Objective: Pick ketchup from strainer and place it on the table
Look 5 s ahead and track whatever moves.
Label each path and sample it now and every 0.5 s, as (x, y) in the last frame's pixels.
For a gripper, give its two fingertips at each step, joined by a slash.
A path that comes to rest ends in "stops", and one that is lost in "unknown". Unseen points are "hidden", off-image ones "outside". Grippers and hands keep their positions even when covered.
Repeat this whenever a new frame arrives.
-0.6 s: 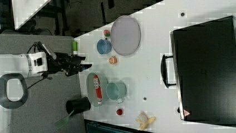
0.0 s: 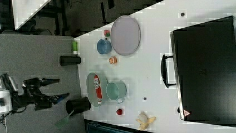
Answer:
red ketchup bottle: (98, 88) (98, 88) (98, 88) (98, 88) (98, 88) (98, 88) (96, 88) (95, 89) (90, 89) (78, 90) (88, 85)
black robot gripper: (59, 80)/(69, 94) (64, 84)/(72, 93) (69, 88)/(75, 92) (73, 91)/(77, 91) (89, 90)/(93, 90) (96, 89)/(100, 89) (96, 89)/(99, 88) (94, 89)/(97, 89) (89, 89)/(92, 89) (78, 89)/(81, 89) (87, 84)/(91, 84)

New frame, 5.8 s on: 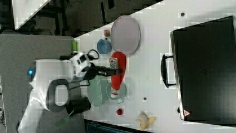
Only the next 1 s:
red ketchup bottle: (118, 72) (128, 76) (138, 79)
black robot gripper: (117, 72)/(122, 72) (126, 75)/(131, 75) (136, 78)/(139, 78)

